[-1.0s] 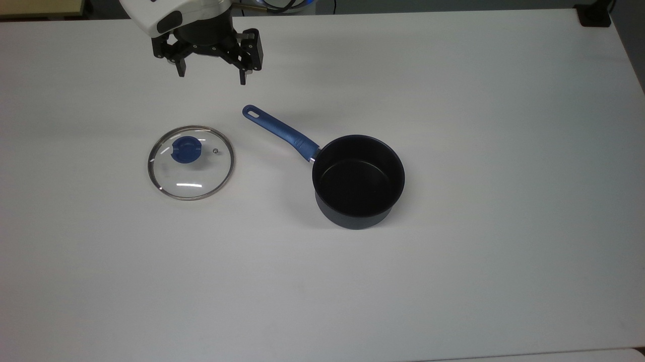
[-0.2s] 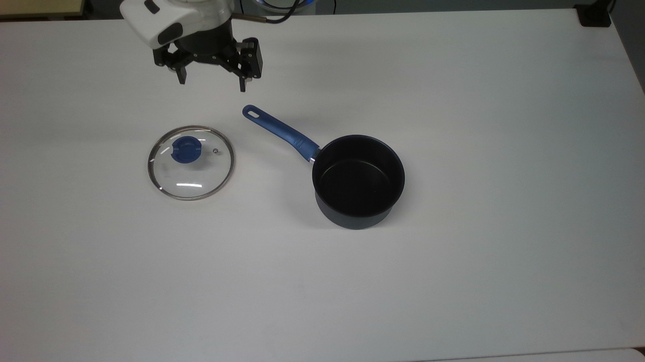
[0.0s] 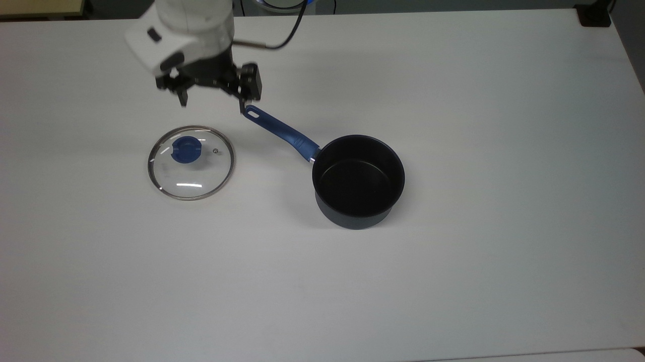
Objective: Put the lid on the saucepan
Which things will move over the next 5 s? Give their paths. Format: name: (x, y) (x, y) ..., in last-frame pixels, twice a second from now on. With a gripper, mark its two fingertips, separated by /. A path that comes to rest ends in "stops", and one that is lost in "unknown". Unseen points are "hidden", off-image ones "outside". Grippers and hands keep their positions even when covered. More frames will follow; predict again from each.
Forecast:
glass lid with blue knob: (190, 162) (190, 162) (190, 162) (190, 162) (186, 163) (195, 156) (287, 153) (352, 153) (356, 162) (363, 169) (366, 173)
robot gripper: (183, 106)/(243, 113) (160, 139)/(213, 141) (158, 149)/(205, 148) (169, 157)/(203, 156) (165, 157)/(199, 156) (172, 148)/(209, 149) (267, 145)/(302, 142) (337, 141)/(371, 141) (342, 151)/(378, 151) (349, 159)/(384, 159) (352, 163)/(386, 163)

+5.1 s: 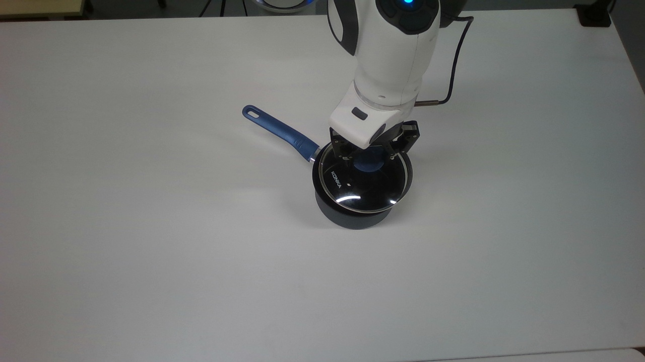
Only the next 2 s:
robot gripper: (352, 164)/(386, 164) (350, 167)/(384, 167) (346, 165)/(384, 165) (337, 156)/(388, 156) (315, 112)/(373, 112)

